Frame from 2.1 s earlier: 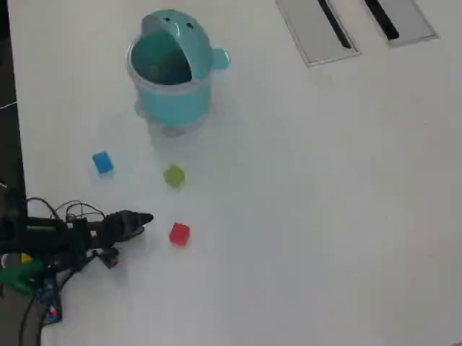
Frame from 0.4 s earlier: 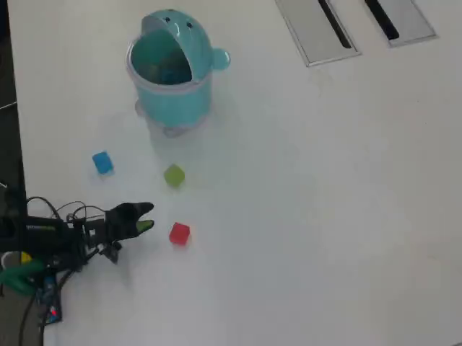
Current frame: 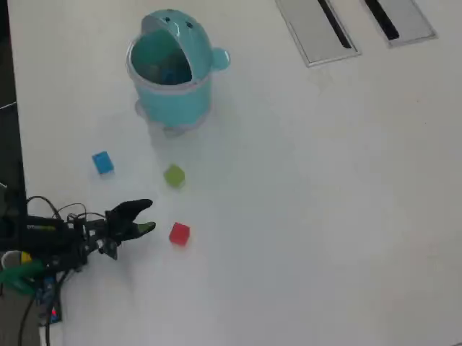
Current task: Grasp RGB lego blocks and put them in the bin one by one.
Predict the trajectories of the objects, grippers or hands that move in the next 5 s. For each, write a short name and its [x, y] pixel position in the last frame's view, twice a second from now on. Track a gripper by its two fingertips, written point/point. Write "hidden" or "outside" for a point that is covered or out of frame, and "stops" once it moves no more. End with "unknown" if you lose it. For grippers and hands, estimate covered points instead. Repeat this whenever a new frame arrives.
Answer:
red lego block: [180, 234] [180, 234] [180, 234] [180, 234] [181, 235] [183, 232] [189, 215] [169, 179] [149, 144] [141, 99] [144, 66]
gripper: [155, 202]/[155, 218] [159, 188]/[164, 205] [170, 194]/[173, 212] [176, 211]/[179, 227] [182, 222]/[185, 237] [185, 229]/[187, 241] [193, 217]/[194, 228] [171, 170]/[176, 180] [146, 140]/[154, 148] [130, 81]/[141, 88] [139, 58]/[150, 64]

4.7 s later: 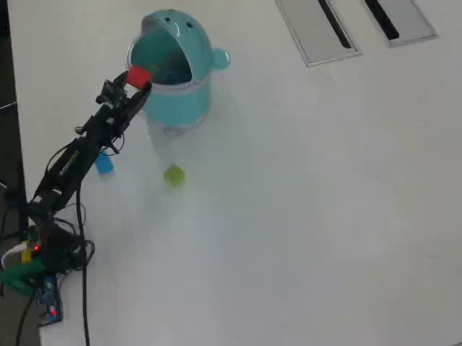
red lego block: [139, 77] [147, 59] [152, 61] [158, 70] [165, 80] stops
gripper: [130, 68]/[141, 75] [141, 51]/[152, 57] [147, 54]/[157, 59] [146, 56]/[158, 58] [139, 83]/[154, 86] [153, 118]/[168, 124] [157, 144]/[170, 151] [161, 158]/[172, 169] [162, 157]/[174, 168] [171, 164]/[182, 174] [175, 169]/[183, 176]

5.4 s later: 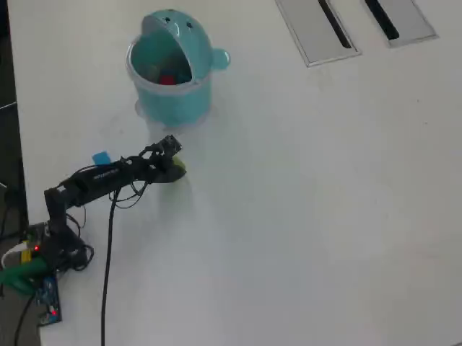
green lego block: [175, 167] [154, 118] [133, 69] [127, 48] [142, 59] hidden hidden hidden hidden hidden hidden
gripper: [175, 158]/[182, 165] [147, 114]/[156, 121] [123, 53]/[135, 60] [123, 36]/[135, 42] [141, 47]/[152, 53] [148, 51]/[163, 57] [137, 58]/[152, 63] [107, 64]/[124, 68] [92, 71]/[109, 74] [73, 72]/[91, 73] [54, 88]/[72, 88]

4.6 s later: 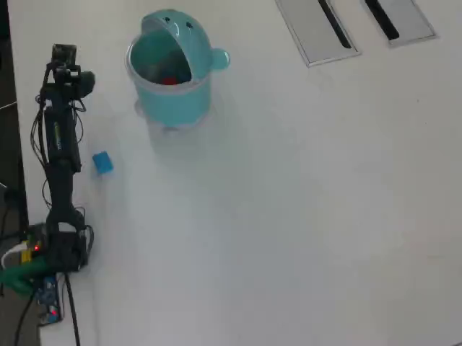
blue lego block: [103, 162] [103, 162] [103, 162] [103, 162] [103, 162] [104, 163] [105, 163] [107, 152] [102, 115] [109, 75] [115, 52]
gripper: [67, 73]/[85, 74] [54, 91]/[72, 90] [59, 98]/[76, 94] [74, 127]/[91, 122] [81, 143]/[98, 138] [88, 154]/[104, 149] [97, 164]/[110, 159] [103, 156]/[113, 153] [95, 113]/[106, 111] [100, 65]/[112, 66] [117, 42]/[129, 44]

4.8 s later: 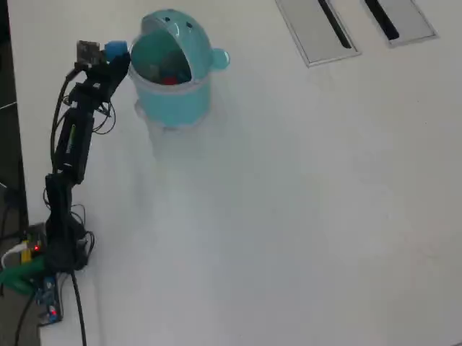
gripper: [110, 46]/[122, 47] [136, 47]/[147, 49] [144, 50]/[157, 53] [130, 57]/[145, 61] [133, 67]/[148, 78] [148, 96]/[159, 112] [162, 131]/[169, 146] [166, 162]/[168, 175] [154, 194]/[152, 206] [153, 203]/[150, 213] [154, 209]/[150, 218]

